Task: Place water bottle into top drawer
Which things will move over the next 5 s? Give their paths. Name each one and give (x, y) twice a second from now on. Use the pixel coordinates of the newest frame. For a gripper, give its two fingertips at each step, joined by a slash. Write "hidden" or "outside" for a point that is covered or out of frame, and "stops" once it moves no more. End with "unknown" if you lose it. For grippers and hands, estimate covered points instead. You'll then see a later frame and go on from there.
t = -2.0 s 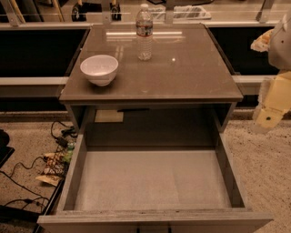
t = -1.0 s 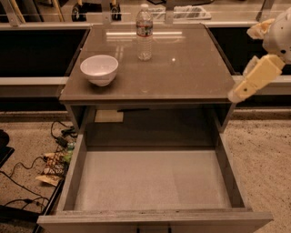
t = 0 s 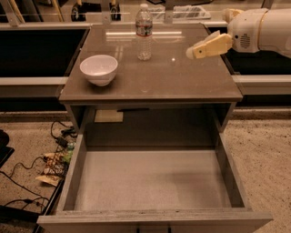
clear plastic water bottle: (145, 33) (145, 33) (145, 33) (145, 33) (145, 33) (143, 33) (139, 34) (137, 30) (135, 27) (136, 22) (140, 16)
robot gripper: (189, 54)/(224, 15) (171, 48)/(204, 14) (153, 42)/(185, 14) (139, 38)/(168, 17) (130, 37)/(153, 20) (125, 36)/(144, 23) (127, 33)/(135, 25) (125, 30)/(134, 22) (124, 27)/(133, 19) (124, 22)/(134, 14) (126, 12)/(136, 5)

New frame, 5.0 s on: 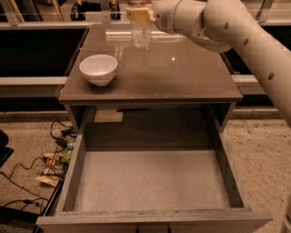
clear plastic water bottle: (140, 16) (140, 25) (158, 58) (181, 91) (192, 113) (194, 129) (181, 134) (171, 137) (165, 141) (163, 143) (162, 144)
robot gripper: (126, 12)/(136, 5) (124, 23)/(137, 13) (142, 60)/(156, 45) (166, 94)/(180, 78) (178, 114)/(192, 100) (182, 129)/(196, 117) (170, 134)/(182, 122) (160, 139)/(171, 125) (154, 143)/(164, 128) (152, 146)/(162, 130) (151, 147)/(161, 131)

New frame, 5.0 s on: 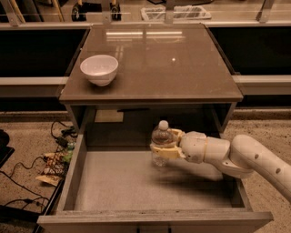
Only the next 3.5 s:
robot gripper: (151, 147)/(161, 131) (151, 151)/(162, 128) (153, 167)/(167, 120) (157, 165)/(169, 116) (180, 156)/(183, 102) (212, 143)/(202, 81) (242, 129)/(222, 56) (246, 121)/(235, 40)

